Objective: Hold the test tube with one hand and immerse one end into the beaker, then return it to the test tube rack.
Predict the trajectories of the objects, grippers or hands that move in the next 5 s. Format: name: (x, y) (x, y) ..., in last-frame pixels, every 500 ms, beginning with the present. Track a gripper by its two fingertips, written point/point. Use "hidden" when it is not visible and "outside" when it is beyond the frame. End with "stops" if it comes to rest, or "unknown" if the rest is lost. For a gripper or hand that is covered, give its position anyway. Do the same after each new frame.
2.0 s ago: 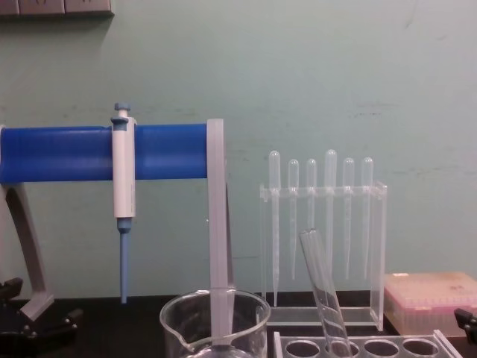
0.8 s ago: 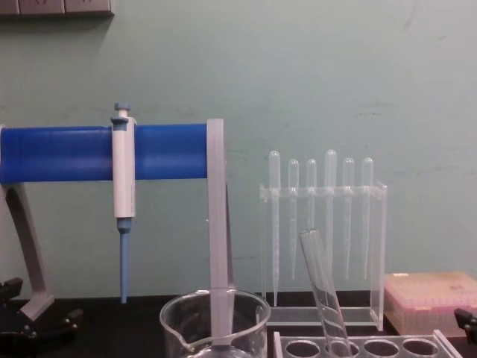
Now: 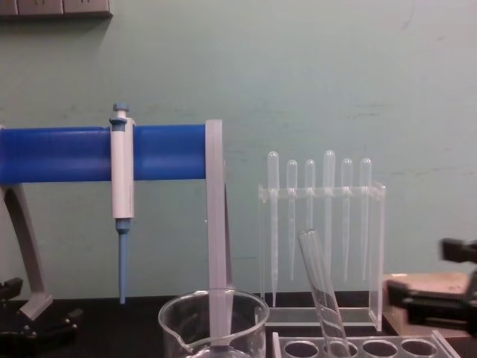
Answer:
glass test tube: (333, 326) (333, 326) (333, 326) (334, 296) (335, 259) (336, 228) (338, 223) stops
robot's right gripper: (392, 294)/(443, 250) (301, 307)/(343, 267) (290, 302)/(326, 275) (300, 291)/(316, 279) (307, 241)/(317, 235) (315, 171)/(326, 167) stops

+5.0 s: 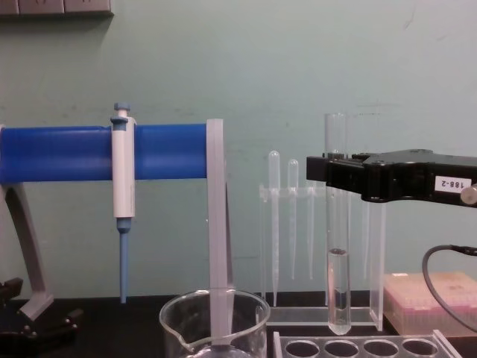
glass test tube: (338, 224) (338, 224) (338, 224) (338, 224) (338, 224) (338, 224) (338, 224) (335, 213) (332, 199) (262, 178) (216, 245)
robot's right gripper: (315, 170)/(327, 166) (315, 170)/(327, 166) (315, 170)/(327, 166) (315, 170)/(327, 166) (315, 170)/(327, 166) (315, 170)/(327, 166) (315, 170)/(327, 166) (315, 170)/(327, 166) (315, 151)/(327, 148) (226, 108)/(239, 106) (186, 193)/(199, 188)

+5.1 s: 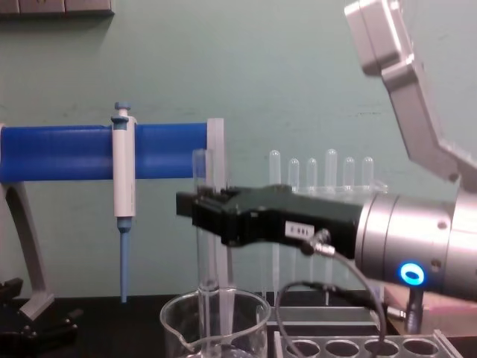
glass test tube: (207, 258) (216, 295) (219, 304) (220, 308) stops
robot's right gripper: (185, 208)/(198, 202) (195, 253)/(207, 246) (197, 254)/(210, 248) (200, 258)/(212, 252) stops

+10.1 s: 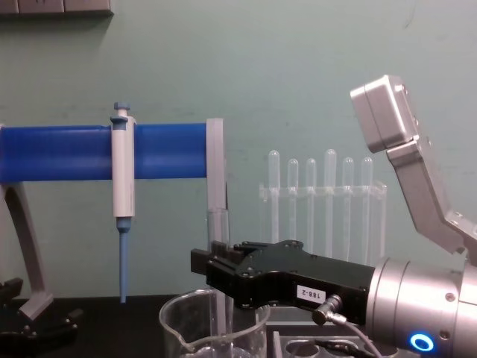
glass test tube: (221, 308) (221, 308) (221, 308) (221, 308) (217, 274) (230, 185) (278, 171) (341, 221) (344, 267) (343, 300) (336, 322)
robot's right gripper: (198, 261)/(211, 254) (198, 261)/(211, 254) (198, 261)/(211, 254) (198, 261)/(211, 254) (194, 237)/(207, 230) (197, 114)/(210, 110) (291, 93)/(304, 90) (319, 172)/(331, 167) (322, 213)/(334, 207) (320, 252)/(331, 245) (307, 278)/(320, 268)

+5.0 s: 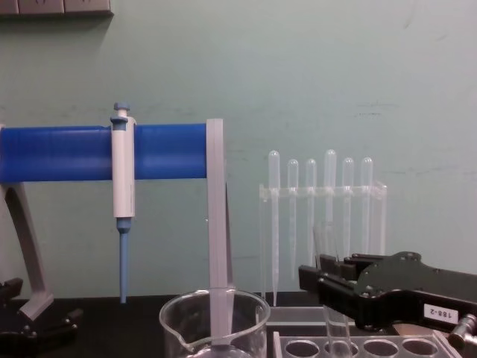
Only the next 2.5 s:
robot's right gripper: (307, 278)/(320, 268) (321, 288)/(358, 263) (451, 301)/outside outside (455, 342)/outside (456, 341)/outside

